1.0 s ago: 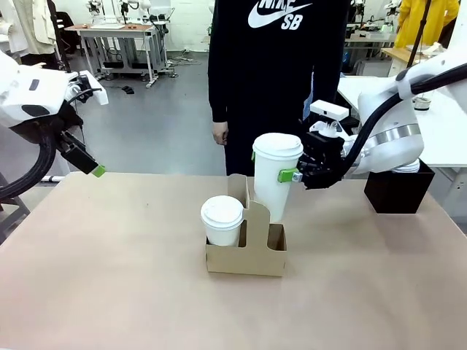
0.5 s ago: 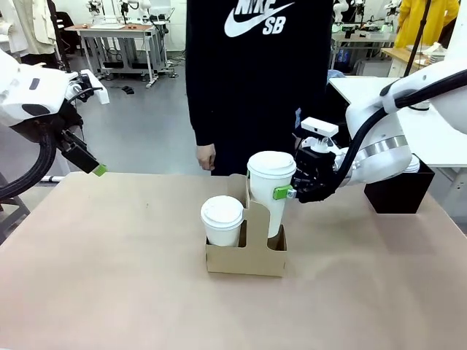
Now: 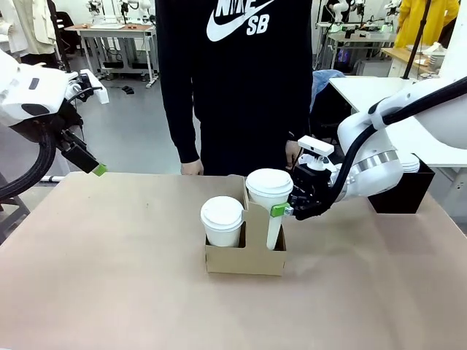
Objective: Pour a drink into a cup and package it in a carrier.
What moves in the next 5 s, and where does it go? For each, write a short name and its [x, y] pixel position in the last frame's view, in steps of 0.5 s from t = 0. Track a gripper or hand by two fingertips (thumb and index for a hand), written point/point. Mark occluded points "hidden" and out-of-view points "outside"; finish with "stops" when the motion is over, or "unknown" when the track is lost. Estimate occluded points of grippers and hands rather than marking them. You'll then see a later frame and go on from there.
white lidded paper cup: [268, 211] [269, 226] [270, 231] [275, 235] [287, 238] stops
white lidded paper cup: [223, 230] [223, 231] [223, 230] [230, 225] [254, 209] stops
brown cardboard cup carrier: [246, 236] [245, 238] [245, 237] [249, 237] [269, 235] stops
hand on the left: [201, 177]/[196, 180] [201, 179]/[196, 182] [213, 176]/[208, 179] [223, 174]/[218, 177] [225, 174]/[220, 176] [223, 174]/[218, 176] [226, 174]/[221, 176] [229, 173]/[224, 176] [232, 173]/[227, 176] [244, 166]/[238, 170] [251, 182]/[268, 192]
hand on the right: [290, 167]/[293, 171] [290, 173]/[293, 176] [298, 172]/[302, 176] [306, 173]/[310, 176] [308, 174]/[313, 177] [307, 174]/[312, 177] [307, 174]/[312, 177] [306, 175]/[311, 177] [306, 175]/[311, 177] [305, 175]/[310, 177] [309, 173]/[307, 177]
robot's right gripper: [246, 191]/[270, 208] [248, 209]/[272, 228] [246, 218]/[269, 241] [263, 220]/[285, 243] [291, 216]/[313, 236] [320, 218]/[340, 235] [383, 225]/[393, 234] [409, 218]/[409, 224] stops

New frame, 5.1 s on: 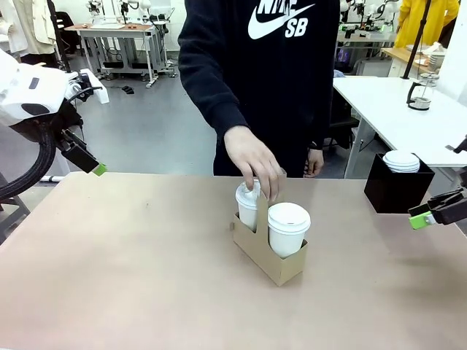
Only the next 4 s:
white lidded paper cup: [287, 238] [268, 219] [293, 151] [357, 103] [414, 90] hidden hidden hidden hidden
white lidded paper cup: [252, 210] hidden [287, 133] [333, 89] [387, 85] [420, 91] [420, 96] stops
brown cardboard cup carrier: [269, 235] [269, 209] [290, 145] [341, 101] [398, 90] [428, 93] [428, 98] stops
hand on the left: [251, 188]/[274, 199] [264, 179]/[277, 179] [290, 118]/[304, 114] [355, 73]/[362, 71] [420, 63]/[425, 61] [445, 69]/[453, 67] [429, 86]/[438, 85] [351, 135]/[359, 138] [317, 151]/[324, 154]
hand on the right: [309, 172]/[306, 176] [297, 153]/[294, 159] outside outside outside outside outside outside outside

